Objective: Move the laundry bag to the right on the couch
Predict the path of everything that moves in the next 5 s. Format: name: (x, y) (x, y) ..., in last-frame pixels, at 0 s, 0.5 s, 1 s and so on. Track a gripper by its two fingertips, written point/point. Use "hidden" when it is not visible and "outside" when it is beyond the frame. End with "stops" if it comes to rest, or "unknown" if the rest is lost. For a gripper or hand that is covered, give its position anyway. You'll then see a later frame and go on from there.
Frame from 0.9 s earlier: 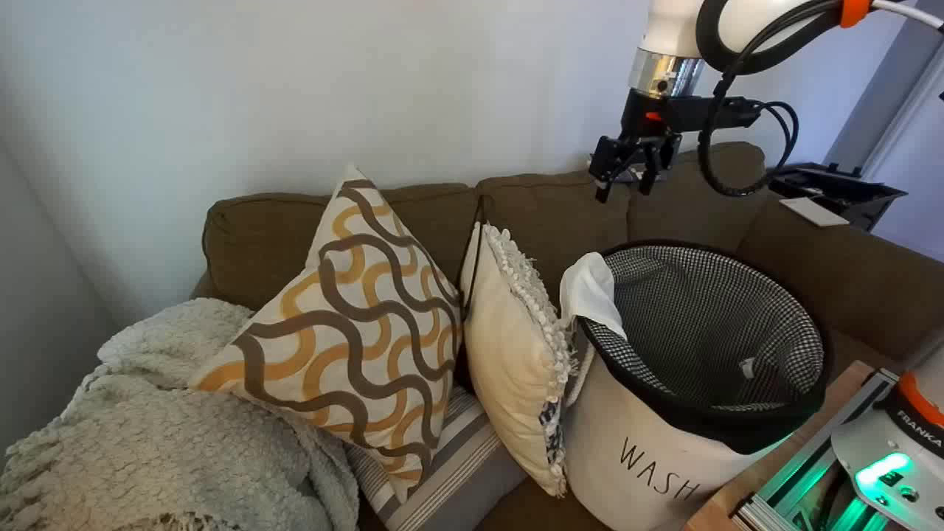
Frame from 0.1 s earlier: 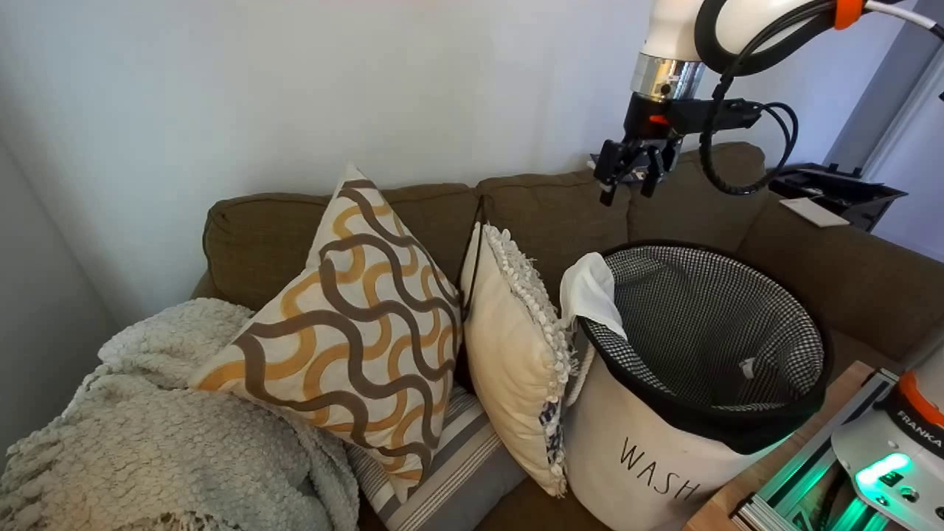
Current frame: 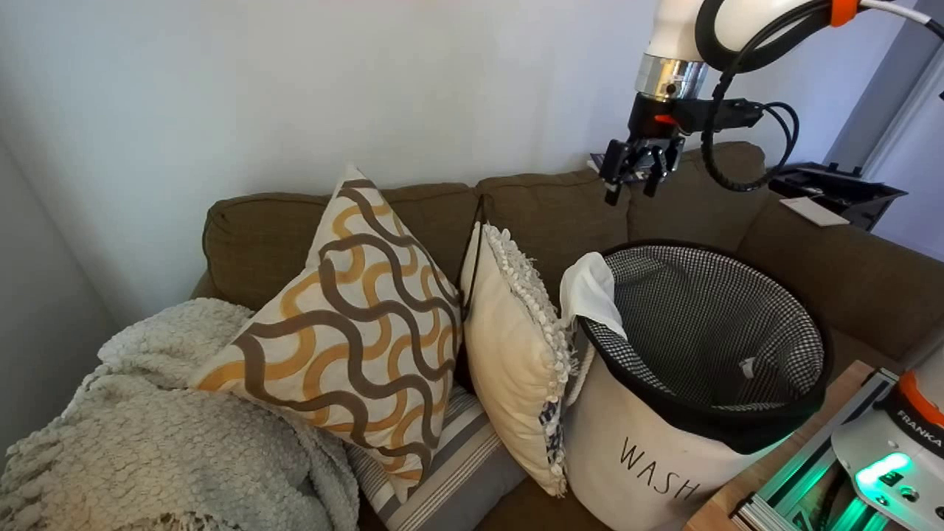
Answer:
white laundry bag with black mesh rim: (689, 386) (689, 386) (689, 386) (689, 386) (689, 386) (689, 385) (692, 359) (692, 269) (692, 259) (697, 243) (722, 243)
white cloth: (592, 292) (592, 292) (592, 292) (592, 292) (592, 292) (592, 291) (596, 266) (626, 208) (627, 212) (635, 192) (664, 180)
robot gripper: (611, 202)/(649, 195) (671, 216)/(692, 207) (683, 229)/(701, 218) (709, 257)/(712, 243) (701, 265)/(702, 253) (692, 269)/(694, 264) (702, 247)/(703, 243) (728, 188)/(731, 186) (725, 183)/(728, 180) (736, 168)/(739, 165) (772, 162)/(775, 159)

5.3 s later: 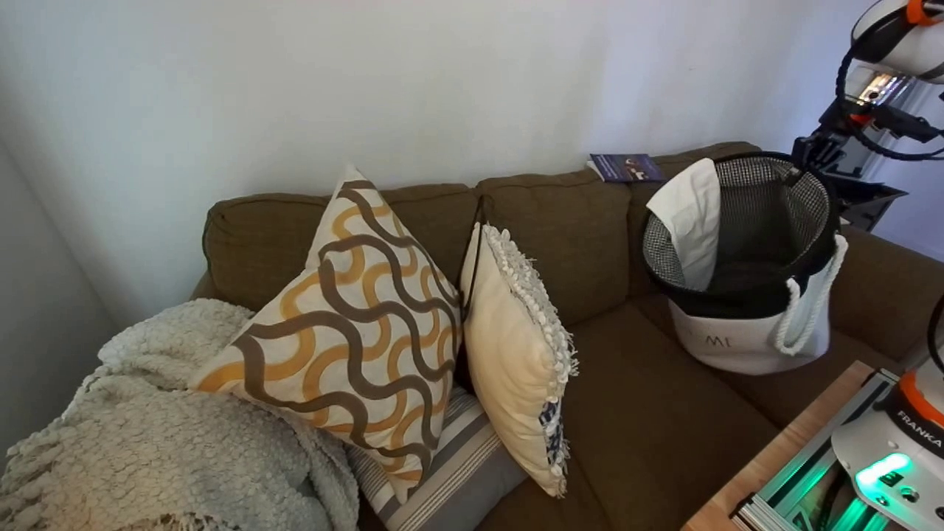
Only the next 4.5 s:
white laundry bag with black mesh rim: (743, 264) (743, 267) (730, 246) (726, 284) (742, 288) (774, 270) (755, 264) (736, 259) (735, 270) (755, 301)
white cloth: (689, 217) (681, 227) (677, 181) (678, 224) (696, 224) (725, 194) (711, 189) (697, 183) (702, 195) (729, 226)
robot gripper: (788, 183)/(791, 180) (777, 188)/(780, 185) (784, 167)/(787, 164) (773, 204)/(776, 201) (789, 204)/(792, 202) (833, 172)/(836, 169) (818, 166)/(821, 163) (804, 160)/(807, 157) (802, 157)/(814, 158) (816, 159)/(845, 168)

